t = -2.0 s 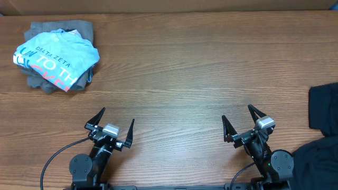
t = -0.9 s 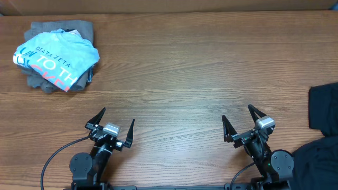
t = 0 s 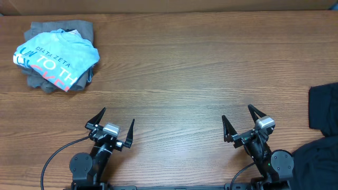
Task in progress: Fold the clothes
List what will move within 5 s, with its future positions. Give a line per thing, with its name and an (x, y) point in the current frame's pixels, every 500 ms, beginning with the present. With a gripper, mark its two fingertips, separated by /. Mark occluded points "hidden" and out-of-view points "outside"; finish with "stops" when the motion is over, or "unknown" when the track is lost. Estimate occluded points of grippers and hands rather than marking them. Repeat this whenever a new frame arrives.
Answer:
black t-shirt: (323, 145) (323, 145) (323, 145) (323, 145) (323, 145) (323, 145) (323, 145) (320, 141) (304, 130) (275, 115) (275, 115)
robot's left gripper: (105, 109)/(132, 119) (105, 109)/(132, 119) (112, 110)/(138, 122) (111, 107)/(138, 122) (107, 93)/(133, 101) (113, 85)/(136, 87) (115, 87)/(137, 88) (115, 86)/(137, 87) (112, 76)/(135, 78) (84, 52)/(117, 57) (86, 48)/(119, 53)
robot's right gripper: (223, 116)/(248, 106) (223, 116)/(248, 106) (221, 118)/(244, 107) (224, 118)/(246, 106) (218, 88)/(239, 88) (261, 60)/(280, 76) (316, 90)/(327, 111) (312, 108)/(318, 118) (252, 83)/(252, 84) (167, 105)/(174, 103) (216, 54)/(232, 57)

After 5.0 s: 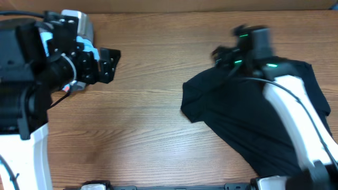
black t-shirt: (275, 115) (275, 115) (275, 115) (275, 115) (275, 115) (275, 115) (275, 115) (275, 115) (274, 115) (259, 112) (256, 111)
robot's left gripper: (86, 48)/(119, 53) (162, 67)/(185, 75) (188, 84)/(204, 93) (196, 83)/(204, 89) (193, 92)/(193, 92) (166, 85)/(175, 90) (198, 80)/(216, 88) (195, 87)/(211, 95) (189, 95)/(189, 95) (144, 86)/(150, 88) (167, 68)/(177, 71)
robot's right gripper: (216, 54)/(232, 57) (252, 51)/(269, 62) (251, 54)/(268, 64) (250, 55)/(268, 67) (250, 55)/(268, 67) (251, 56)/(269, 67) (250, 56)/(269, 68) stops

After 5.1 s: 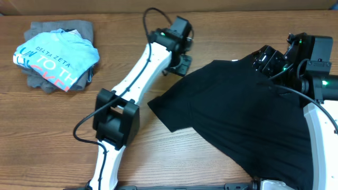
black t-shirt: (256, 111) (256, 111) (237, 106) (199, 97) (185, 93) (185, 92) (187, 90) (187, 89) (187, 89) (187, 89) (190, 88)
robot's left gripper: (177, 68)/(186, 71) (182, 74)/(193, 79) (173, 80)/(173, 81) (108, 75)/(108, 74) (118, 63)/(124, 62) (118, 53)/(126, 52) (119, 55)/(127, 55) (118, 50)/(140, 48) (135, 57)/(153, 59) (133, 62)/(152, 64) (133, 62)/(152, 64)
robot's right gripper: (251, 58)/(269, 70) (250, 58)/(269, 71) (250, 59)/(270, 71) (249, 73)/(270, 87) (265, 97)/(277, 109) (261, 111)/(275, 127) (287, 91)/(287, 91) (295, 65)/(301, 77) (281, 77)/(290, 90) (277, 101)/(284, 110) (287, 99)/(287, 99)

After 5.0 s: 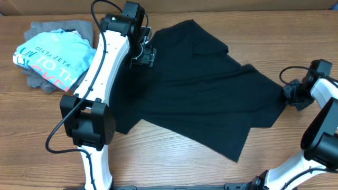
black t-shirt: (190, 88) (231, 87) (231, 87) (224, 87) (195, 88) (180, 88) stops
robot's left gripper: (133, 62)/(152, 64) (132, 61)/(153, 63) (143, 55)/(159, 57) (156, 77)/(160, 77) (115, 84)/(115, 84) (106, 73)/(117, 70) (119, 60)/(134, 58) (113, 58)/(130, 56) (109, 64)/(127, 62) stops
robot's right gripper: (287, 99)/(287, 99) (335, 62)/outside (336, 44)/outside (320, 35)/(327, 51) (276, 60)/(287, 74) (261, 81)/(268, 88) (249, 94)/(257, 103) (256, 84)/(265, 94) (264, 82)/(266, 85) (262, 63)/(262, 63) (252, 49)/(254, 54)

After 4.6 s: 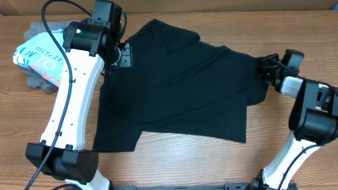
black t-shirt: (177, 88) (177, 88) (177, 88) (177, 88) (183, 84) (192, 77) (192, 77) (192, 77) (192, 77) (194, 78) (199, 80)
robot's left gripper: (109, 64)/(127, 62) (109, 64)/(127, 62) (109, 64)/(127, 62) (109, 63)/(127, 61) (108, 63)/(128, 60) (108, 62)/(128, 60) (107, 66)/(127, 64) (80, 73)/(104, 68) (68, 78)/(96, 71) (65, 79)/(96, 71) (63, 79)/(97, 71)
robot's right gripper: (259, 61)/(259, 61) (257, 46)/(260, 53) (274, 56)/(285, 68) (267, 61)/(276, 67) (268, 62)/(268, 62) (282, 23)/(294, 37) (282, 46)/(296, 63) (265, 88)/(278, 102) (268, 109)/(275, 118) (280, 116)/(280, 116) (293, 124)/(294, 125)

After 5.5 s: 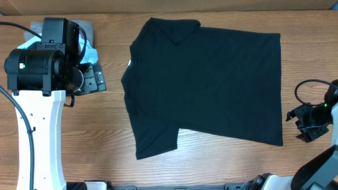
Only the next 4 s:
robot's left gripper: (65, 90)/(97, 83) (99, 114)/(124, 109) (123, 156)/(144, 150) (136, 155)/(137, 154) (134, 146)/(134, 146) (129, 138)/(129, 138) stops
robot's right gripper: (287, 121)/(297, 136) (269, 131)/(277, 144) (268, 129)/(276, 143) (268, 129)/(276, 143) (268, 132)/(273, 141) (273, 133)/(273, 133) (268, 124)/(277, 139) (266, 134)/(266, 136) (272, 130)/(272, 130)

